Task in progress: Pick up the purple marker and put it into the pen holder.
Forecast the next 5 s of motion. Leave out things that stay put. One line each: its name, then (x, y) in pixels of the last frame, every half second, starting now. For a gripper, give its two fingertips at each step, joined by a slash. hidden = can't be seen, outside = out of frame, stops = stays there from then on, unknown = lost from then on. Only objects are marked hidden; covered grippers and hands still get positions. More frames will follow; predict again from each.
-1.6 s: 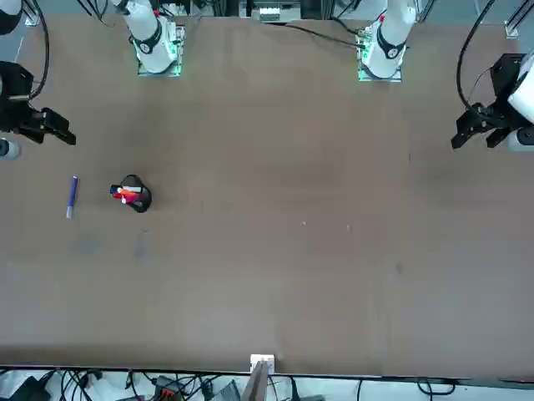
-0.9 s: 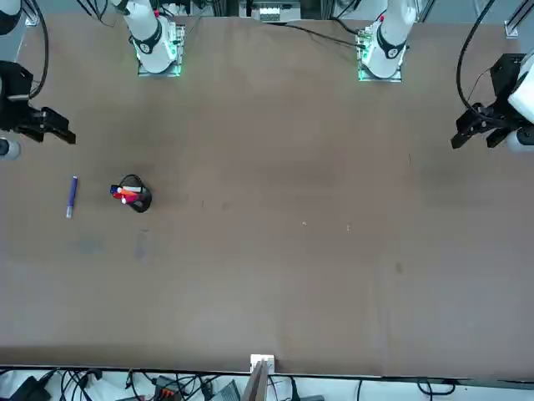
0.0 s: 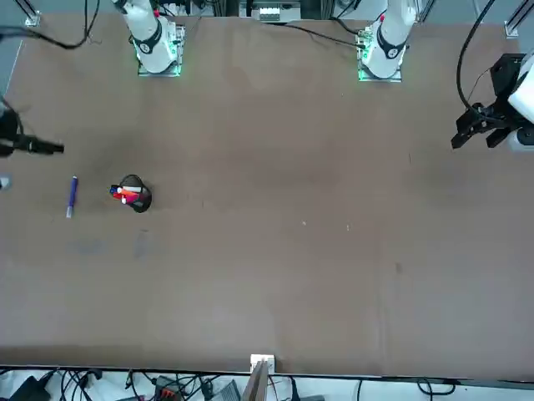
purple marker: (72, 197) (72, 197) (72, 197) (72, 197) (72, 197) (72, 197) (73, 197) (74, 197) (75, 197) (73, 197) (50, 185)
left gripper: (63, 150)/(35, 150) (65, 176)/(41, 175) (67, 203)/(47, 200) (73, 207)/(52, 205) (77, 210)/(57, 209) (78, 212)/(61, 211) (79, 215)/(64, 214) (78, 215)/(66, 214) (76, 216)/(68, 214) (73, 216)/(66, 215) (48, 209)/(41, 206)

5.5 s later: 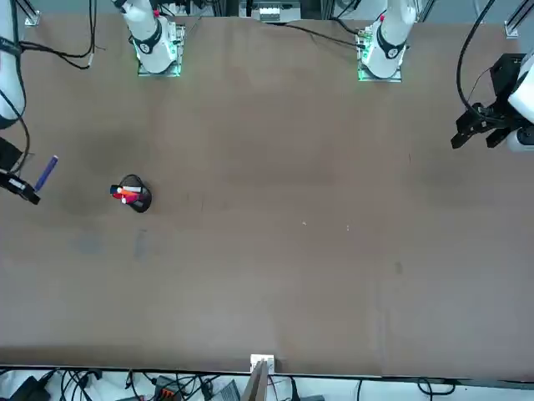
purple marker: (44, 176) (50, 179) (57, 179) hidden hidden hidden hidden hidden hidden hidden hidden
left gripper: (38, 202)/(31, 198) (42, 206)/(37, 199) (49, 205)/(46, 198) (63, 203)/(59, 195) (82, 199)/(78, 191) (96, 199)/(94, 189) (101, 190)/(100, 182) (104, 180)/(104, 173) (107, 178)/(108, 171) (109, 180)/(113, 167) (111, 185)/(119, 158)

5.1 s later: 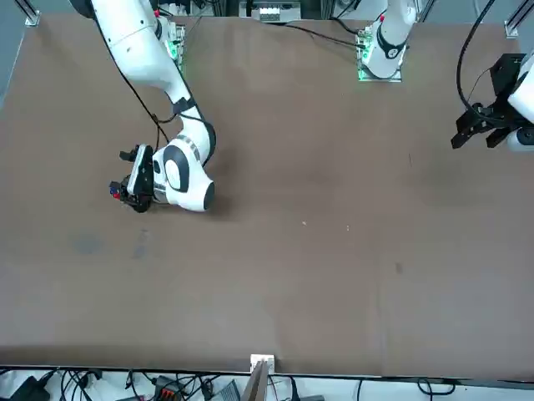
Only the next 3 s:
left gripper: (111, 186)/(121, 155) (112, 191)/(115, 161) (113, 196)/(108, 167) (113, 190)/(99, 176) (114, 184)/(89, 185) (102, 175)/(72, 177) (96, 171)/(63, 173)

